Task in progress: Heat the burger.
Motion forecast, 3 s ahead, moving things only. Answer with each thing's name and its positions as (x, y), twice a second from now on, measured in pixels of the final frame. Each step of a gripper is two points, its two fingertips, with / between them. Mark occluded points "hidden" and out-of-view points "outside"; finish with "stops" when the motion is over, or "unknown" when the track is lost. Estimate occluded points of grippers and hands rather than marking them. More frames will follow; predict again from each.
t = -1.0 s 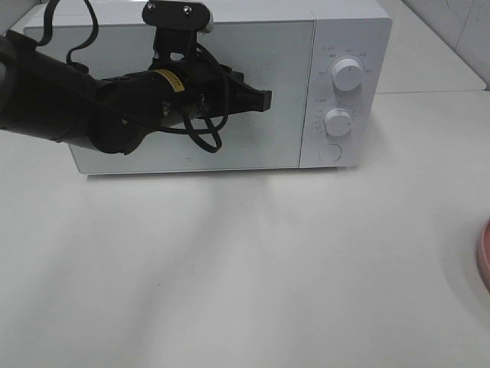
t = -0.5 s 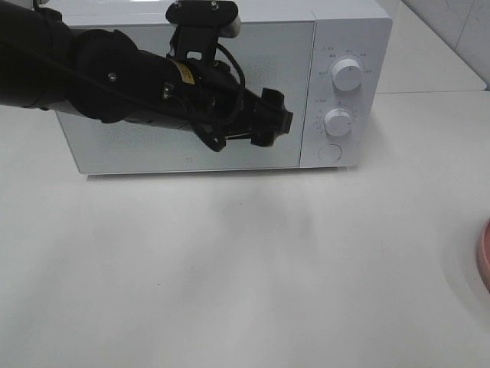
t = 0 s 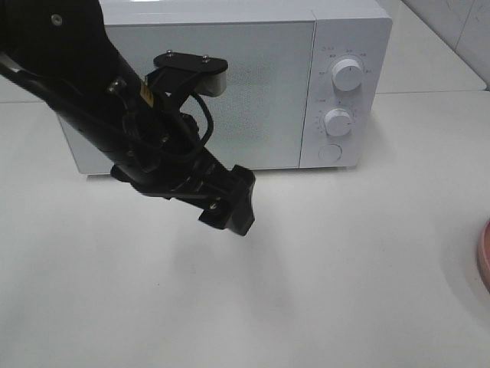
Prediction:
black robot gripper: (244, 234)/(178, 195) (166, 314)/(89, 265) (83, 270)/(0, 250) outside outside outside outside

